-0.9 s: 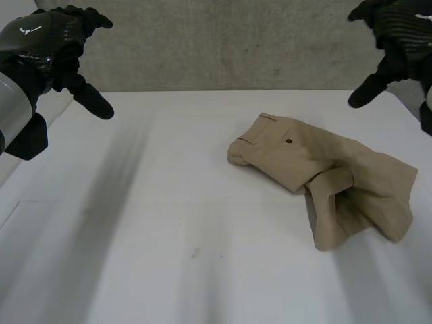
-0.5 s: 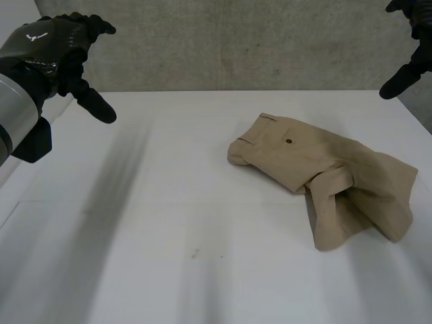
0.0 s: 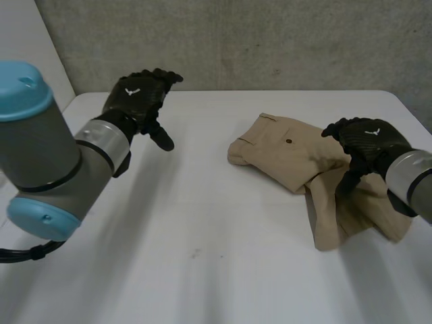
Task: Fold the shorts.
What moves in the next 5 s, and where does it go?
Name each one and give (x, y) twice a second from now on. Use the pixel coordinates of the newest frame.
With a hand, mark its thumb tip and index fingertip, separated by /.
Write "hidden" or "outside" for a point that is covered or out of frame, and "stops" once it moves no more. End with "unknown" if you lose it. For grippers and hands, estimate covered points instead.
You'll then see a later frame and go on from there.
khaki shorts: (325, 173) (295, 193) (267, 211) (255, 218) (242, 225) (186, 197) (180, 201) (197, 213) (200, 211) (243, 83) (276, 110)
left black robot hand: (170, 147)/(181, 79) (149, 167)/(158, 95) (133, 187)/(140, 115) (132, 206)/(140, 153) (131, 224)/(140, 190) (173, 159)/(186, 126) (255, 189)/(285, 137) (154, 176)/(172, 122) (116, 193)/(136, 166) outside (161, 146)/(159, 95)
right black robot hand: (340, 192)/(323, 134) (267, 195)/(249, 156) (217, 200)/(197, 175) (257, 220)/(233, 178) (297, 240)/(269, 181) (318, 235)/(292, 172) (337, 223)/(315, 160) (293, 195)/(271, 138) (259, 185)/(250, 158) outside (281, 36)/(272, 19)

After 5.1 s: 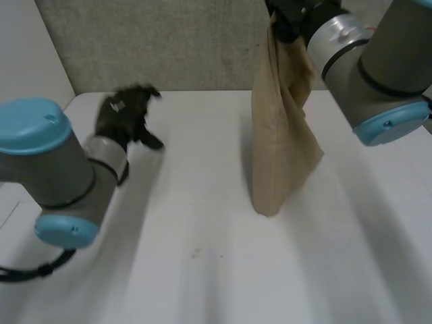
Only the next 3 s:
khaki shorts: (282, 125) (269, 131) (240, 128) (191, 154) (206, 51) (182, 79) (196, 153)
left black robot hand: (161, 146)/(159, 95) (198, 205)/(197, 164) (194, 176)/(196, 161) (121, 101)/(132, 76) outside (136, 107)/(143, 75) (149, 191)/(159, 140)
right black robot hand: (281, 36)/(272, 19) (260, 52)/(250, 34) (245, 65)/(229, 44) (305, 105)/(283, 76) outside (274, 105)/(261, 84) (280, 193)/(265, 173)

